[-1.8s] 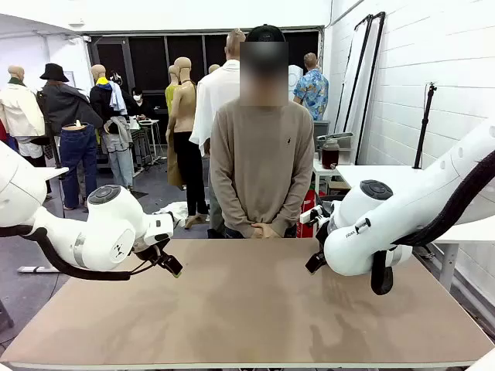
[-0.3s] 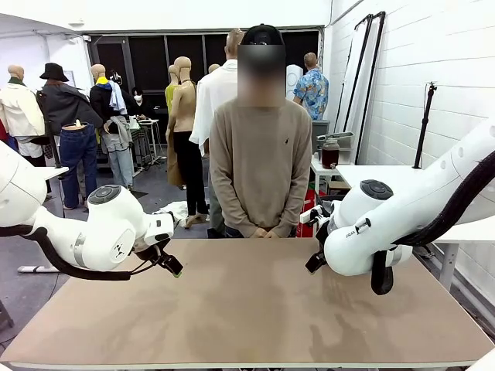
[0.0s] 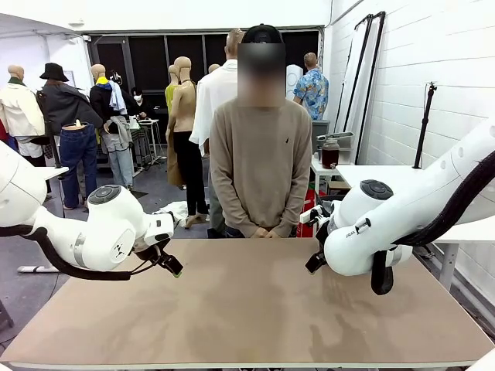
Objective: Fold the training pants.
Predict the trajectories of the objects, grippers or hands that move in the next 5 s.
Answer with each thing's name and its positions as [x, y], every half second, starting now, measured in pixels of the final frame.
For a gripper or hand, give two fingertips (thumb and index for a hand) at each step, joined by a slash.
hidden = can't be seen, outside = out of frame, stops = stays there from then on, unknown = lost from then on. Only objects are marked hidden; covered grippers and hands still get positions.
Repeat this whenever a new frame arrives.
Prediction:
gray training pants: hidden hidden hidden [353, 230] [353, 230] [354, 227] [356, 220] [358, 213] [361, 185] [370, 128] [326, 89]
hand on the left: [267, 233]/[262, 240] [266, 232]/[262, 240] [266, 231]/[261, 240] [261, 233]/[258, 242] [248, 237]/[244, 245] [238, 237]/[235, 247] [239, 237]/[235, 247] [239, 237]/[236, 247] [246, 234]/[245, 243] [269, 197]/[274, 205] [285, 140]/[293, 151]
hand on the right: [265, 235]/[266, 242] [264, 234]/[266, 242] [263, 234]/[266, 242] [267, 235]/[271, 243] [293, 204]/[299, 212] [315, 172]/[321, 180] outside outside [383, 113]/[391, 123] [377, 36]/[385, 37] outside
robot's left gripper: [179, 277]/[158, 265] [178, 264]/[157, 252] [175, 250]/[153, 237] [175, 235]/[153, 222] [176, 222]/[153, 209] stops
robot's right gripper: [332, 258]/[311, 271] [331, 244]/[310, 257] [334, 223]/[313, 236] [339, 210]/[319, 224] [341, 206]/[321, 219] stops

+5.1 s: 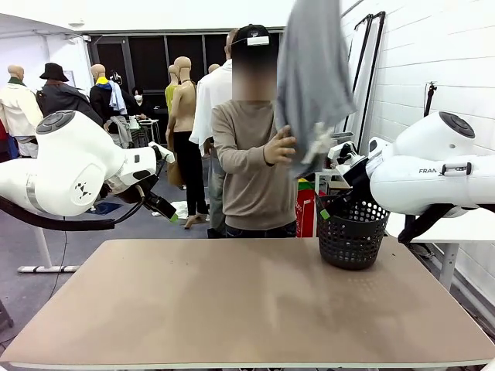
gray training pants: [314, 82] [244, 142] [226, 199] [253, 203] [257, 208] [260, 213] [262, 216] [259, 218] [255, 201] [251, 184] [250, 184]
hand on the left: [288, 128]/[295, 140] [183, 168]/[191, 177] [210, 137]/[210, 146] [258, 137]/[254, 145] [240, 148]/[245, 160] [224, 155]/[229, 163] [216, 157]/[212, 169] [218, 161]/[216, 172] [206, 121]/[204, 134] [194, 82]/[191, 96] [190, 73]/[187, 87]
hand on the right: outside [288, 65]/[289, 56] [248, 150]/[247, 162] [262, 158]/[247, 174] [272, 170]/[269, 186] [285, 175]/[287, 187] [302, 166]/[308, 182] [300, 168]/[299, 180] [303, 128]/[302, 141] [306, 88]/[305, 103] [302, 82]/[302, 96]

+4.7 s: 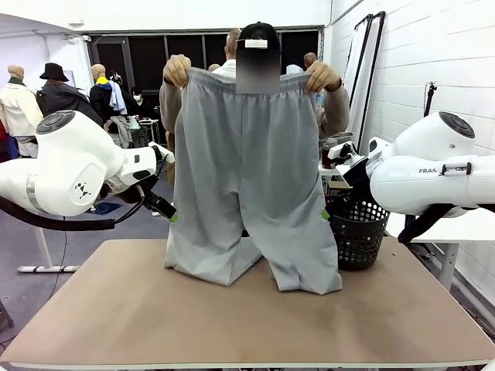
gray training pants: [250, 178] [249, 188] [249, 198] [250, 206] [252, 204] [257, 203] [256, 192] [258, 178] [245, 150] [240, 123] [243, 132]
hand on the left: [189, 66]/[186, 81] [191, 78]/[188, 90] [202, 91]/[200, 99] [238, 102]/[243, 106] [244, 102]/[244, 108] [242, 101]/[244, 108] [230, 69]/[221, 74] [243, 55]/[236, 66] [246, 25]/[238, 38] outside outside
hand on the right: [307, 72]/[306, 87] [299, 88]/[299, 101] [287, 102]/[286, 113] [264, 103]/[261, 114] [272, 103]/[266, 112] [281, 102]/[272, 111] [276, 90]/[269, 101] [265, 73]/[257, 81] [264, 107]/[254, 112] [275, 123]/[267, 127] [279, 114]/[271, 118]

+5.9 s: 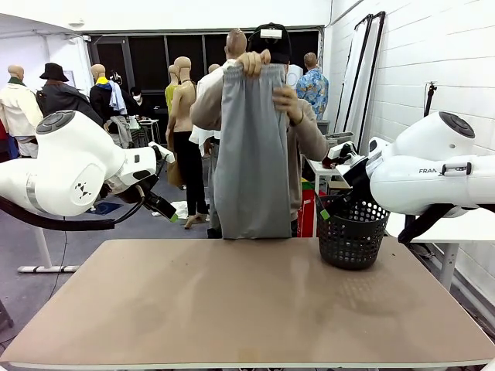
gray training pants: [253, 166] [256, 181] [261, 183] [256, 184] [251, 185] [241, 170] [234, 170] [238, 174] [244, 179] [247, 182] [249, 185]
hand on the left: [267, 56]/[259, 73] [258, 94]/[254, 101] [249, 95]/[254, 102] [249, 99]/[249, 107] [249, 103]/[244, 112] [256, 77]/[253, 90] [247, 79]/[244, 92] [253, 90]/[250, 103] [262, 104]/[259, 116] [267, 112]/[264, 124] [268, 116]/[265, 130]
hand on the right: [282, 87]/[273, 90] [278, 96]/[268, 100] [273, 100]/[265, 106] [269, 100]/[259, 105] [265, 101]/[253, 104] [272, 178]/[261, 189] [277, 218]/[274, 232] [290, 224]/[291, 236] [306, 220]/[309, 232] [311, 221]/[316, 231] [310, 225]/[314, 234]

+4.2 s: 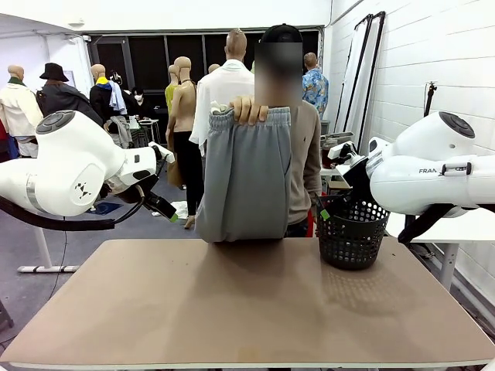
gray training pants: [246, 181] [248, 183] [249, 186] [250, 189] stops
hand on the left: [266, 109]/[263, 121] [267, 113]/[264, 127] [269, 119]/[266, 133] [271, 124]/[268, 140] [271, 127]/[269, 142] stops
hand on the right: [312, 219]/[316, 230] [311, 223]/[315, 233] [309, 226]/[313, 235] stops
robot's left gripper: [175, 219]/[153, 207] [175, 219]/[153, 207] [175, 219]/[153, 207] [175, 219]/[153, 207] [173, 219]/[152, 206] [164, 227]/[153, 208] [161, 220]/[158, 198] [163, 219]/[159, 196] [168, 209]/[165, 185] [190, 202]/[187, 181] [192, 204]/[192, 185]
robot's right gripper: [344, 204]/[323, 216] [344, 204]/[323, 216] [344, 204]/[323, 216] [344, 204]/[323, 216] [343, 202]/[324, 216] [330, 193]/[318, 211] [320, 190]/[312, 210] [320, 189]/[313, 209] [317, 185]/[310, 205] [311, 179]/[307, 198] [306, 177]/[302, 196]

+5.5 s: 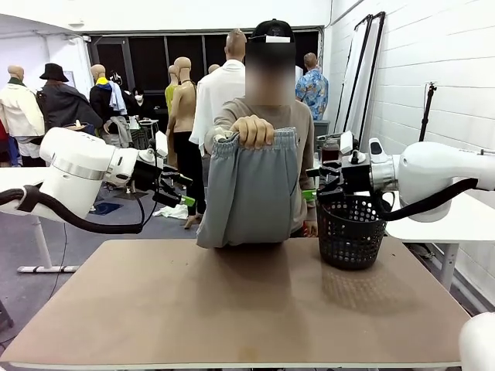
robot's left gripper: [194, 203]/[192, 183] [199, 199]/[197, 179] [206, 194]/[206, 171] [213, 186]/[213, 164] [222, 183]/[222, 162] [226, 175]/[225, 155] [229, 172]/[227, 153] [232, 169]/[230, 152] [238, 167]/[237, 152] [243, 161]/[242, 152] [243, 155]/[243, 154]
robot's right gripper: [307, 175]/[304, 194] [304, 170]/[301, 188] [297, 167]/[295, 185] [293, 163]/[291, 181] [292, 164]/[291, 183] [290, 161]/[290, 179] [285, 155]/[285, 174] [282, 150]/[282, 169] [281, 153]/[281, 170] [275, 156]/[275, 164] [274, 157]/[274, 158]

